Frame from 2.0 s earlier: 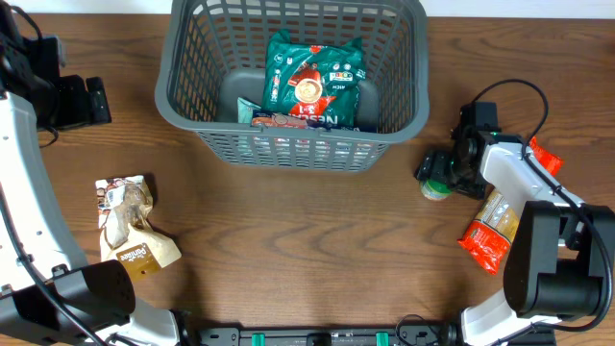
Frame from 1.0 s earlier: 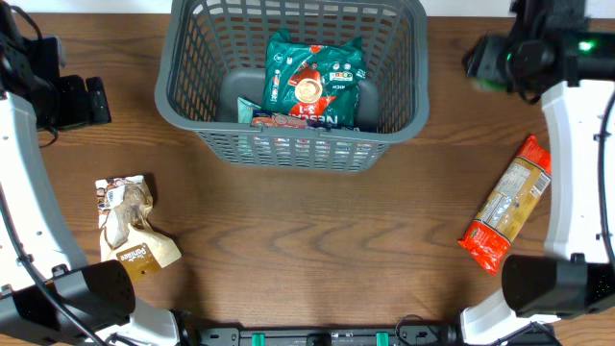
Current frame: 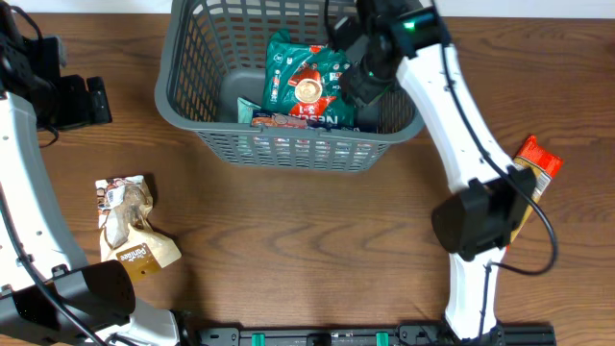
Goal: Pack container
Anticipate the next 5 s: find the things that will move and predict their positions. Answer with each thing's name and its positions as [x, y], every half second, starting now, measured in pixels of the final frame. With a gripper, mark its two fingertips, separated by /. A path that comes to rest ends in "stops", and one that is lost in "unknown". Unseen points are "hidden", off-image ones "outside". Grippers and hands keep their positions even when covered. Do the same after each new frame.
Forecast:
spaghetti pack with orange ends: [510, 204] [510, 204] [510, 204] [510, 204] [510, 204] [510, 204] [507, 204] [507, 190] [513, 128] [491, 55] [324, 36]
robot's right gripper: [351, 94]/[372, 74] [343, 107]/[376, 76] [402, 2]/outside [576, 65]/outside [520, 167]/[563, 203] [500, 193]/[540, 223] [492, 193]/[529, 221] [510, 200]/[512, 201] [504, 147]/[504, 147] [497, 10]/[497, 9] [304, 39]/[305, 38]

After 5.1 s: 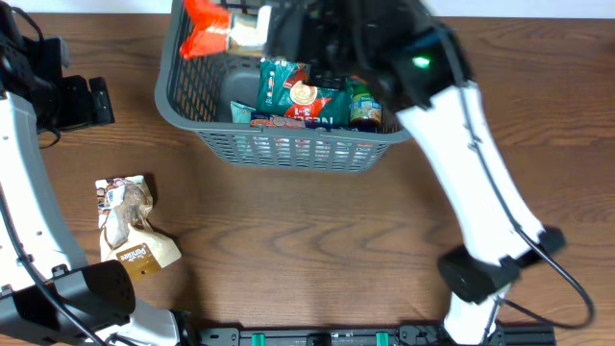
spaghetti pack with orange ends: [283, 35] [282, 86] [286, 111] stops
beige and brown pouch: [132, 232] [132, 232] [132, 232] [132, 232] [132, 232] [132, 232] [132, 232] [132, 228] [132, 224] [131, 219] [131, 213]
robot's left gripper: [49, 124]/[109, 112] [49, 124]/[109, 112] [49, 124]/[109, 112] [51, 131]/[111, 119] [42, 174]/[108, 155] [52, 249]/[120, 223] [84, 215]/[137, 196] [97, 224]/[143, 206] [97, 223]/[142, 205] [113, 221]/[146, 206] [131, 210]/[135, 208]
robot's right gripper: [293, 45]/[293, 44] [288, 89]/[288, 88] [287, 115]/[291, 85] [322, 21]/outside outside [458, 16]/outside [459, 8]/outside [466, 7]/outside [467, 6]/outside [467, 6]/outside [466, 13]/outside

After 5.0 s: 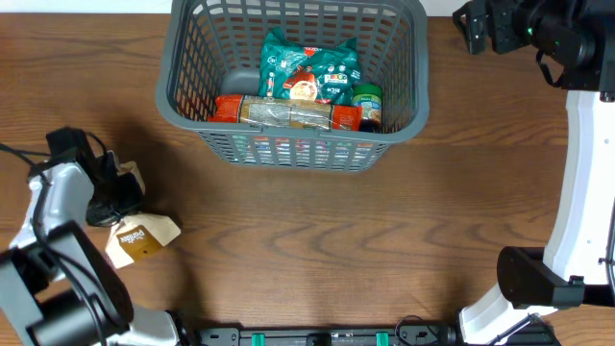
beige and brown pouch: [131, 213] [100, 165] [181, 31] [256, 50] [261, 67] [259, 80] stops
robot's left gripper: [131, 210]/[135, 208] [92, 156]/[98, 154] outside [261, 43]/[262, 49] [243, 34]/[259, 80] [136, 23]/[193, 62] [71, 94]/[142, 112] [106, 156]/[168, 168] [122, 169]/[178, 182] [125, 169]/[180, 182] [127, 171]/[181, 185]
robot's right gripper: [466, 13]/outside [465, 16]/outside [464, 23]/[529, 1] [462, 35]/[525, 14] [462, 36]/[525, 15] outside [522, 47]/[589, 58] [490, 85]/[556, 92] [441, 169]/[492, 178] stops

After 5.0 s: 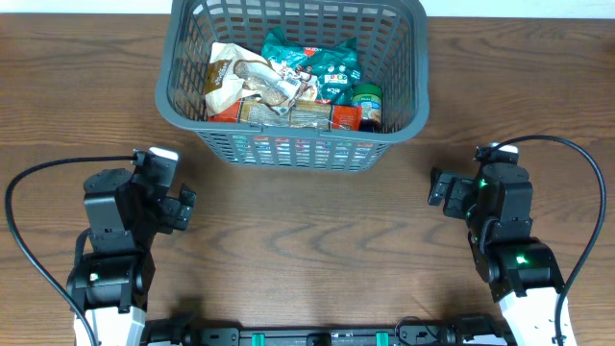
robot's left gripper: [127, 171]/[181, 185] [127, 172]/[181, 185] [127, 172]/[181, 185] [127, 172]/[181, 185] [127, 172]/[181, 185] [127, 172]/[181, 185] [153, 188]/[210, 202] [170, 182]/[224, 195] [171, 191]/[223, 200] stops
robot's right gripper: [442, 171]/[493, 181] [456, 212]/[511, 220] [440, 192]/[494, 192] [433, 192]/[484, 192] stops

